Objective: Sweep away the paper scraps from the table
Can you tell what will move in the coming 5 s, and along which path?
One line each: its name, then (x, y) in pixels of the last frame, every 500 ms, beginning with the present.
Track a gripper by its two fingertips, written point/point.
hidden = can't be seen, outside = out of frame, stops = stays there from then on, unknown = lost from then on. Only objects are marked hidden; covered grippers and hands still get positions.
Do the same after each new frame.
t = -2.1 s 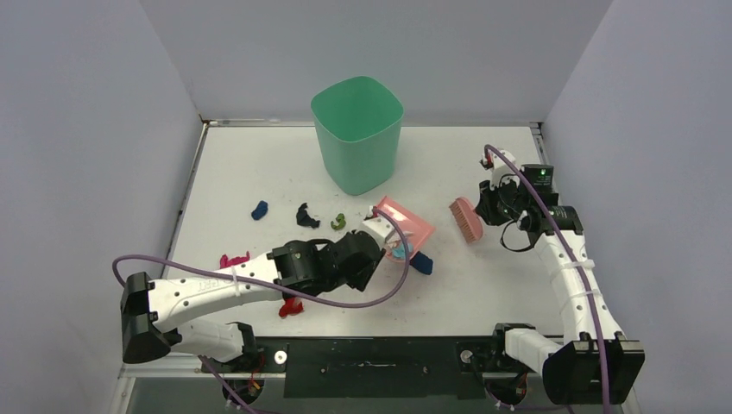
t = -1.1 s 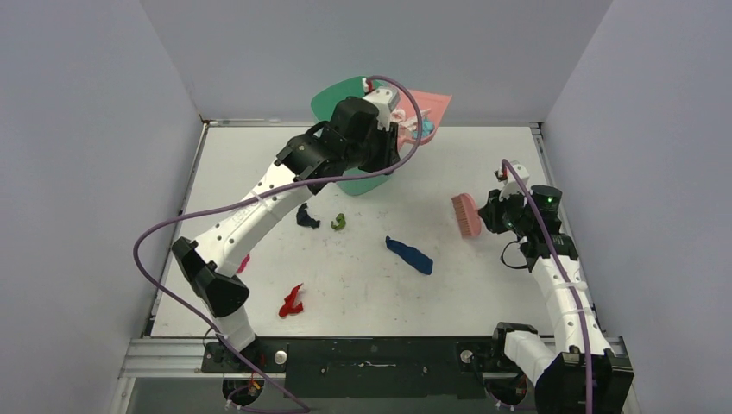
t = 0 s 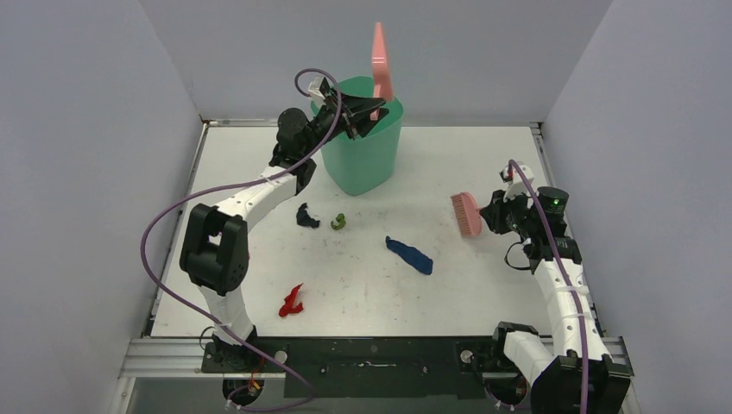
pink dustpan: (381, 69) (379, 68) (379, 75) (392, 130) (400, 214) (379, 267) (370, 291) (369, 290) (338, 264) (280, 225) (224, 196)
pink hand brush: (471, 214) (471, 214) (471, 214) (470, 215) (469, 215) (468, 216) (468, 216) (468, 217) (427, 226) (355, 245) (278, 263)
robot's left gripper: (387, 109)/(385, 101) (385, 107)/(382, 99) (384, 115)/(381, 108) (383, 149)/(387, 146) (366, 279)/(375, 283) (336, 319)/(344, 324) (339, 313)/(357, 325) (343, 317)/(350, 321) (332, 298)/(340, 302) (266, 267)/(276, 267) (226, 237)/(236, 234)
robot's right gripper: (482, 210)/(486, 209) (482, 211)/(485, 209) (481, 211)/(485, 209) (481, 211)/(485, 210) (481, 211)/(484, 210) (480, 211)/(484, 210) (480, 213)/(483, 211) (479, 213)/(483, 212) (476, 202)/(479, 200) (377, 229)/(378, 226) (290, 241)/(292, 239)

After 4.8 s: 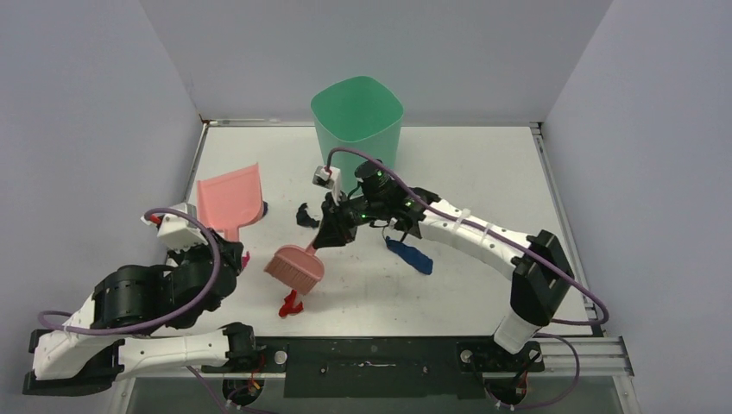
pink dustpan: (230, 201) (213, 187) (213, 186) (217, 188) (245, 193) (267, 202) (295, 216) (323, 242) (350, 283) (373, 294) (385, 280)
pink hand brush: (297, 264) (237, 262) (266, 252) (336, 253) (353, 261) (332, 282) (342, 277) (400, 239) (451, 179) (456, 205) (407, 227)
long dark blue paper scrap: (409, 255) (409, 255) hidden (409, 255) (422, 252) (428, 250) (428, 250) (428, 250) (430, 246) (428, 248) (420, 260)
red paper scrap: (292, 302) (292, 302) (298, 303) (311, 307) (315, 308) (315, 308) (329, 296) (382, 257) (409, 228) (409, 228) hidden
magenta paper scrap: (234, 263) (234, 263) (234, 263) hidden (406, 238) (406, 238) (406, 238) (408, 236) (417, 229) (417, 229) hidden
robot's left gripper: (231, 246)/(241, 244) (219, 231)/(230, 228) (216, 231)/(227, 228) (214, 234)/(226, 232) (245, 235)/(256, 235) (251, 242)/(263, 243) (272, 253)/(282, 257) (291, 269)/(300, 274) (314, 297)/(322, 303) (340, 302)/(347, 309) (357, 291)/(364, 296)
robot's right gripper: (313, 244)/(315, 241) (247, 240)/(250, 239) (273, 248)/(276, 248) (345, 241)/(348, 240) (395, 229)/(398, 228) (332, 265)/(334, 264) (352, 251)/(355, 249) (414, 218)/(417, 217) (461, 167)/(465, 165) (455, 192)/(459, 190) (405, 217)/(407, 213)

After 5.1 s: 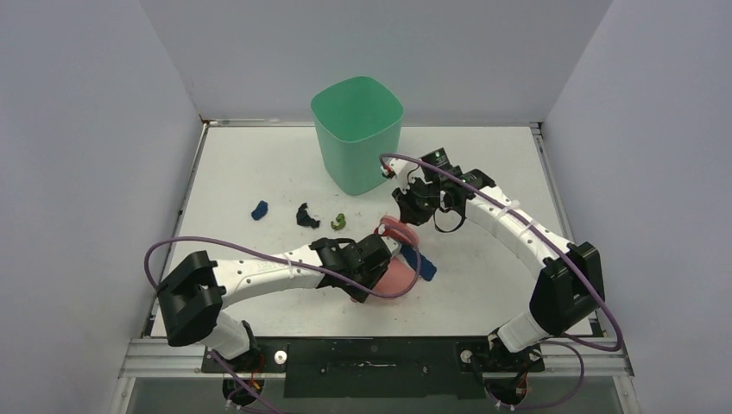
pink dustpan: (387, 278) (385, 273) (374, 271) (342, 288) (325, 319) (334, 316) (345, 292) (353, 281) (361, 269) (369, 255) (388, 215)
pink hand brush: (400, 230) (407, 225) (429, 212) (413, 229) (376, 215) (353, 226) (357, 261) (391, 231) (437, 202) (448, 234) (452, 231)
long dark blue paper scrap: (419, 262) (410, 271) (394, 267) (365, 275) (357, 277) (357, 277) (357, 278) (365, 276) (375, 264) (381, 254) (398, 211)
red paper scrap: hidden hidden hidden hidden (340, 279) (340, 283) (345, 296) (353, 286) (360, 272) (367, 262) (383, 219)
robot's left gripper: (359, 291)/(366, 296) (359, 288)/(366, 293) (341, 285)/(349, 291) (304, 303)/(313, 308) (287, 343)/(296, 347) (304, 341)/(313, 345) (314, 318)/(323, 321) (326, 305)/(334, 308) (334, 297)/(342, 301) (341, 286)/(349, 291) (352, 252)/(360, 256)
robot's right gripper: (402, 220)/(404, 217) (407, 223)/(409, 220) (438, 202)/(441, 199) (423, 224)/(426, 220) (374, 207)/(376, 203) (349, 222)/(350, 218) (352, 256)/(353, 252) (391, 207)/(394, 204) (460, 195)/(464, 193) (467, 225)/(469, 224) (472, 225)/(475, 224)

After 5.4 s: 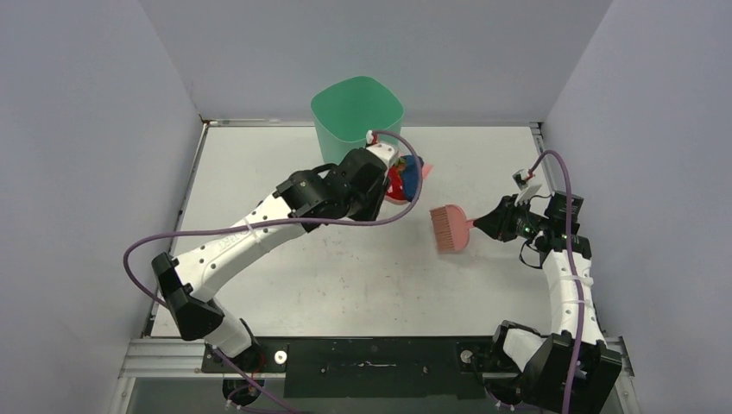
pink dustpan: (403, 183) (388, 111) (378, 89) (373, 73) (334, 100) (245, 140) (192, 166) (195, 171) (196, 174) (214, 182) (297, 231)
pink hand brush: (455, 228) (456, 227) (456, 226) (456, 226) (418, 220) (335, 202) (250, 184) (272, 186) (313, 214) (382, 222) (441, 188)
green bin: (357, 134) (357, 134) (357, 134) (357, 134) (357, 134) (357, 134) (357, 134) (357, 134) (375, 127) stops
long dark blue paper scrap: (412, 175) (396, 99) (368, 84) hidden hidden hidden hidden hidden hidden hidden hidden
small dark blue paper scrap: hidden (260, 210) (260, 210) (260, 210) (260, 210) (260, 210) (260, 210) (262, 211) (296, 241) (333, 256) (333, 256)
black paper scrap: hidden (307, 216) (307, 216) (307, 216) (307, 216) (307, 216) (307, 216) (307, 216) (319, 229) (383, 246) (421, 240)
green paper scrap: (400, 165) (381, 96) hidden hidden hidden hidden hidden hidden hidden hidden hidden
red paper scrap: (396, 183) (378, 116) (363, 98) hidden hidden hidden hidden hidden hidden hidden hidden
magenta paper scrap: (396, 175) (381, 110) (364, 94) hidden hidden hidden hidden hidden hidden hidden hidden
robot's left gripper: (367, 208)/(376, 212) (364, 142)/(373, 143) (369, 123)/(370, 116) (370, 110)/(367, 103) (335, 137)/(338, 133) (251, 186)/(259, 183) (211, 214)/(221, 209) (212, 219)/(222, 214) (212, 222)/(222, 217) (224, 228)/(234, 225) (279, 259)/(288, 260)
robot's right gripper: (475, 221)/(478, 221) (476, 221)/(479, 220) (477, 221)/(480, 220) (477, 221)/(479, 221) (443, 222)/(446, 220) (351, 191)/(353, 187) (260, 173)/(263, 172) (283, 177)/(286, 177) (326, 205)/(329, 205) (392, 212)/(395, 212) (452, 187)/(456, 186)

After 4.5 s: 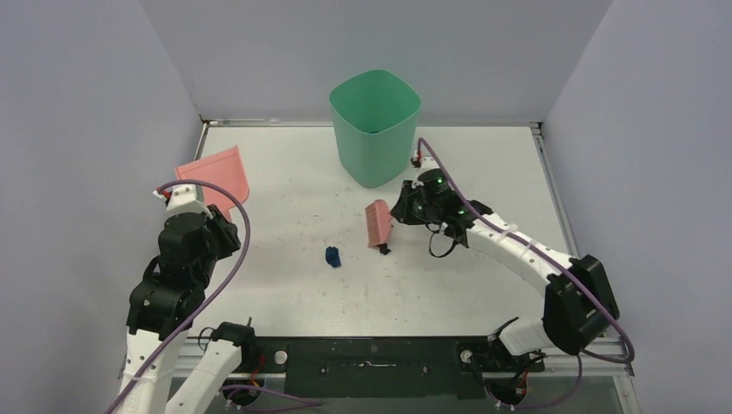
pink dustpan: (214, 182) (297, 231) (321, 272) (324, 289) (329, 290) (332, 284) (332, 278) (338, 307) (339, 327) (348, 301) (363, 271)
pink hand brush: (382, 222) (441, 188) (458, 225) (409, 228) (362, 239) (352, 246) (364, 232) (392, 233) (385, 255) (389, 254) (427, 219)
small dark blue paper scrap: (333, 256) (333, 256) (333, 254) (335, 259) hidden hidden hidden hidden (361, 289) hidden hidden
black paper scrap: (383, 246) (421, 240) (421, 240) (395, 248) (372, 264) (366, 276) (365, 283) (368, 283) (369, 282) (372, 285) (381, 275)
robot's left gripper: (225, 228)/(235, 225) (279, 260)/(288, 261) (291, 291)/(300, 295) (291, 311)/(299, 315) (297, 310)/(305, 314) (302, 307)/(310, 311) (304, 301)/(312, 305) (306, 330)/(315, 334) (303, 348)/(311, 353) (321, 332)/(329, 337) (339, 303)/(347, 308)
robot's right gripper: (393, 212)/(397, 212) (453, 186)/(457, 185) (457, 217)/(461, 215) (410, 219)/(413, 216) (352, 227)/(354, 225) (345, 240)/(347, 236) (371, 216)/(373, 212) (397, 221)/(400, 218) (388, 241)/(390, 238) (381, 252)/(382, 249) (442, 200)/(445, 197)

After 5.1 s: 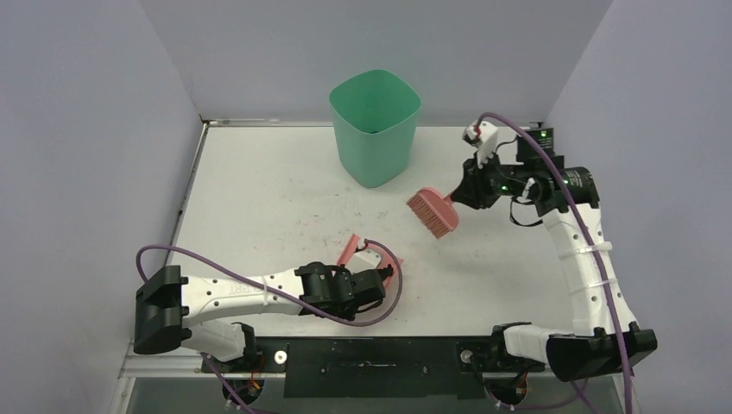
pink dustpan: (366, 266) (392, 196) (391, 120) (388, 76) (389, 71) (391, 107) (371, 177) (338, 222) (345, 233) (359, 240) (360, 240)
pink hand brush: (436, 210) (466, 226) (467, 223) (466, 221) (466, 221) (465, 221) (461, 223) (453, 228) (448, 244) stops
small dark blue paper scrap: hidden (382, 186) (376, 129) hidden hidden hidden hidden hidden hidden hidden hidden
black paper scrap: (383, 272) (395, 207) (389, 129) hidden hidden hidden hidden hidden hidden hidden hidden
robot's left gripper: (341, 301)/(349, 306) (363, 240)/(372, 244) (379, 162)/(387, 161) (393, 104)/(391, 97) (394, 107)/(389, 100) (387, 149)/(388, 145) (360, 213)/(367, 213) (319, 259)/(328, 260) (326, 263)/(334, 265) (339, 257)/(352, 261) (324, 241)/(346, 249)
robot's right gripper: (452, 196)/(455, 194) (496, 213)/(499, 213) (486, 216)/(489, 216) (487, 214)/(490, 214) (487, 214)/(490, 214) (487, 214)/(489, 214) (483, 216)/(486, 216) (479, 219)/(481, 219) (471, 232)/(473, 233) (477, 226)/(490, 230) (495, 215)/(524, 223)

